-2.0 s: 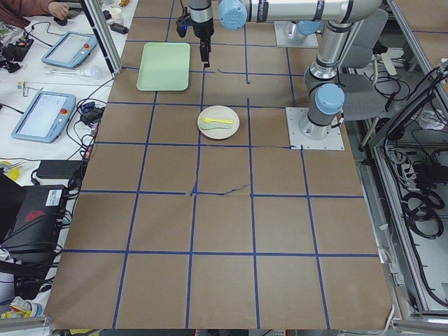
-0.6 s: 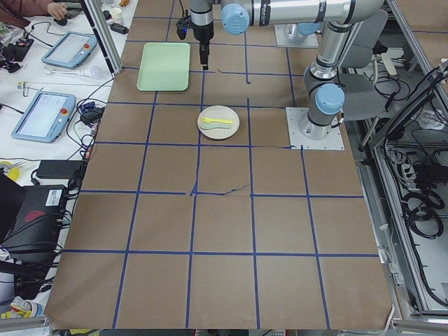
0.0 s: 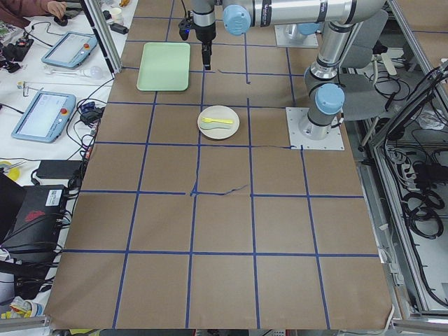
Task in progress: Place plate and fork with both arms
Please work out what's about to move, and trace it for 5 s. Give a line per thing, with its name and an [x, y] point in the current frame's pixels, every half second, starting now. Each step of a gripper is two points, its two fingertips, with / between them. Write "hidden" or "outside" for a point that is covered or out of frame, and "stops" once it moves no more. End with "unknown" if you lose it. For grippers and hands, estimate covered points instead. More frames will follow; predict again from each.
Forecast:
white round plate: [218, 123] [218, 123] [218, 123] [218, 123] [218, 123] [218, 123] [218, 123] [218, 122] [217, 122] [208, 118] [199, 114]
yellow plastic fork: [217, 120] [217, 120] [217, 120] [217, 120] [217, 120] [217, 120] [217, 120] [217, 120] [216, 120] [208, 117] [198, 114]
robot's left gripper: [208, 71]/[209, 57] [210, 71]/[211, 57] [210, 79]/[210, 64] [205, 86]/[206, 71] [202, 111]/[203, 95] [210, 132]/[210, 120] [216, 141]/[215, 130] [219, 145]/[218, 133] [219, 141]/[218, 135] [217, 138]/[217, 137] [209, 133]/[209, 132]

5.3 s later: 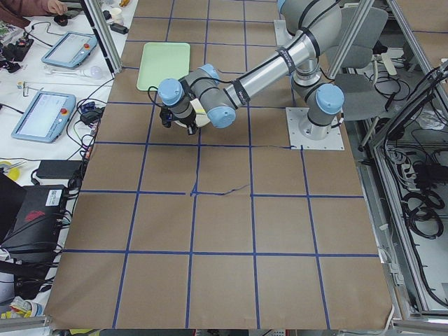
white round plate: [193, 112] [173, 105] [161, 87] [156, 72] [161, 65] [164, 64] stops
yellow plastic fork: [193, 111] [174, 107] hidden hidden hidden hidden hidden hidden [163, 64] stops
robot's left gripper: [198, 129]/[198, 128] [175, 122]/[175, 121] [158, 103]/[158, 102] [155, 81]/[155, 80] [162, 73]/[161, 72] [166, 76]/[166, 76] [169, 79]/[169, 77] [171, 78]/[170, 66] [178, 72]/[179, 58] [187, 67]/[189, 53] [196, 72]/[196, 57]
robot's right gripper: outside outside outside outside outside outside outside outside outside outside [188, 4]/outside

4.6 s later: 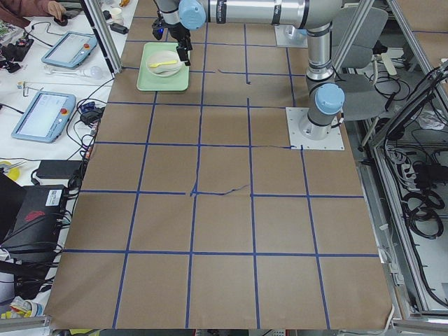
yellow plastic fork: [163, 64] [163, 64] [163, 64] [163, 64] [163, 64] [163, 64] [163, 64] [163, 64] [163, 64] [164, 59] [166, 53]
robot's left gripper: [190, 67]/[191, 53] [197, 73]/[197, 58] [205, 74]/[204, 60] [210, 73]/[209, 58] [210, 72]/[209, 58] [210, 71]/[210, 57] [213, 73]/[212, 59] [211, 74]/[211, 60] [212, 73]/[211, 59] [212, 75]/[211, 60] [214, 79]/[213, 64]
robot's right gripper: outside [184, 8]/outside [167, 31]/[168, 22] [162, 56]/[162, 46] [162, 62]/[162, 54] [165, 63]/[165, 58] [168, 64]/[167, 59] [171, 65]/[170, 60] [171, 64]/[170, 62] [170, 61]/[170, 59] [168, 51]/[169, 48]

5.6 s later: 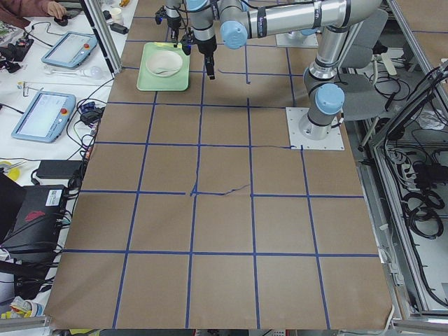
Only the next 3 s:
robot's right gripper: [175, 47]/[176, 45] [174, 49]/[175, 46] [175, 44]/[176, 36] [182, 21]/[184, 13] outside outside outside

